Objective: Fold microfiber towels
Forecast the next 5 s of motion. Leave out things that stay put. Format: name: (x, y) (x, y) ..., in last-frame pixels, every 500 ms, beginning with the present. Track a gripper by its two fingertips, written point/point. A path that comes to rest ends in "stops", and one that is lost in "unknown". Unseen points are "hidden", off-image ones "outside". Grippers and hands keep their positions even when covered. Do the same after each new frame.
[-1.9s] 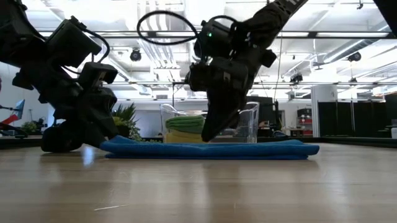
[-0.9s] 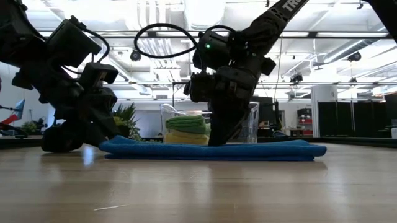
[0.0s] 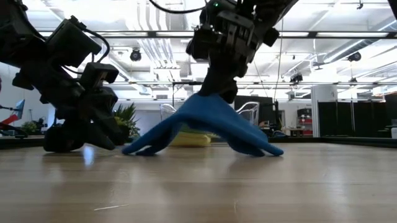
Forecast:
blue microfiber towel: (203, 125) (198, 108) (198, 77) (207, 40) (205, 25) (204, 12) (205, 8) (205, 4) (206, 1) (205, 1) (209, 10)
robot's left gripper: (113, 147)/(120, 137) (147, 96)/(148, 83) (177, 26)/(176, 15) outside outside (193, 5)/outside (193, 7)/outside (195, 7)/outside (197, 3)/outside outside outside
robot's right gripper: (201, 98)/(201, 98) (196, 69)/(196, 69) (195, 42)/(195, 42) (205, 8)/(205, 8) outside outside outside outside outside outside outside

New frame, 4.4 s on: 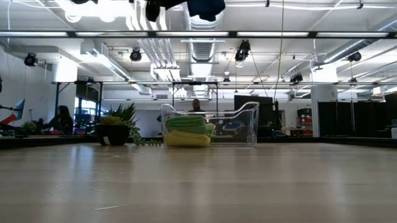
blue microfiber towel: (205, 1) (206, 2) (220, 41) (233, 79) (241, 110) (240, 116) (240, 122) (239, 127) (238, 130) (233, 133) (229, 135)
robot's left gripper: outside outside (205, 21)/(205, 21) (228, 71)/(228, 71) (237, 99)/(237, 99) (236, 105)/(236, 105) (231, 114)/(231, 114) (239, 116)/(239, 116) (235, 123)/(237, 122) (226, 127)/(234, 123) (218, 116)/(227, 112)

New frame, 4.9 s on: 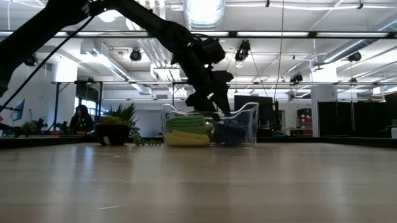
teal microfiber towel: hidden hidden hidden hidden hidden hidden hidden (102, 166) (109, 153) stops
robot's left gripper: (218, 119)/(228, 114) (224, 123)/(225, 122) (222, 105)/(223, 104) (170, 36)/(171, 35) outside outside outside (98, 160)/(98, 160) (244, 17)/(244, 17) (317, 12)/(317, 12) outside
robot's right gripper: outside outside outside outside/(254, 1) outside outside outside outside outside outside outside

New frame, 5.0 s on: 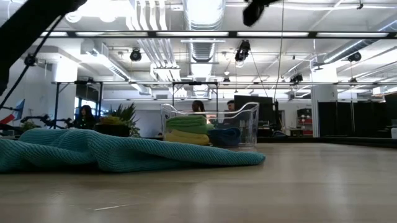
robot's left gripper: outside outside (121, 9)/(121, 9) outside outside outside outside (111, 65)/(111, 65) (112, 114)/(109, 107) (102, 160)/(102, 155) (121, 135)/(122, 130)
robot's right gripper: outside outside outside outside outside outside outside (248, 16)/(248, 24) (254, 13)/(254, 21) (259, 2)/(259, 11) (261, 2)/(260, 11)

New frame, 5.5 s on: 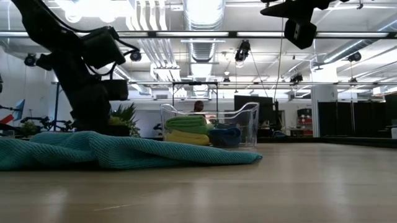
teal microfiber towel: (110, 152) (110, 152) (133, 136) (150, 123) (155, 117) (158, 111) (158, 108) (167, 104) (188, 93) (208, 81) (214, 84)
robot's left gripper: (103, 158)/(103, 156) (100, 160)/(100, 160) (141, 77)/(141, 77) (152, 52)/(152, 52) (154, 37)/(154, 37) (148, 27)/(148, 27) (145, 25)/(145, 25) (142, 26)/(142, 26) (143, 20)/(143, 20) (149, 16)/(149, 16) (141, 40)/(141, 40)
robot's right gripper: (261, 4)/(261, 13) (260, 6)/(260, 14) (252, 22)/(252, 30) (183, 35)/(186, 54) (159, 54)/(162, 70) (183, 82)/(184, 93) (210, 116)/(211, 125) (226, 131)/(227, 134) (240, 84)/(240, 84) (272, 30)/(272, 30) (292, 47)/(292, 47)

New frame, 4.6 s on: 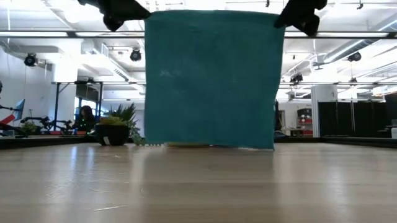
teal microfiber towel: (212, 79) (215, 85) (218, 102) (233, 111) (234, 122) (231, 128) (228, 133) (226, 139) (225, 146) (223, 152) (223, 152)
robot's left gripper: (151, 17)/(151, 17) (136, 44)/(136, 44) (95, 71)/(95, 71) (109, 74)/(109, 74) (131, 79)/(131, 79) (136, 90)/(136, 90) (136, 115)/(136, 115) (142, 116)/(142, 116) (140, 121)/(139, 119) (123, 112)/(105, 107) (134, 118)/(114, 118)
robot's right gripper: (275, 29)/(275, 29) (296, 45)/(296, 46) (324, 58)/(324, 58) (359, 81)/(359, 81) (339, 111)/(339, 111) (315, 122)/(315, 122) (302, 123)/(302, 123) (305, 131)/(305, 131) (295, 125)/(297, 128) (322, 100)/(312, 105) (322, 134)/(309, 135)

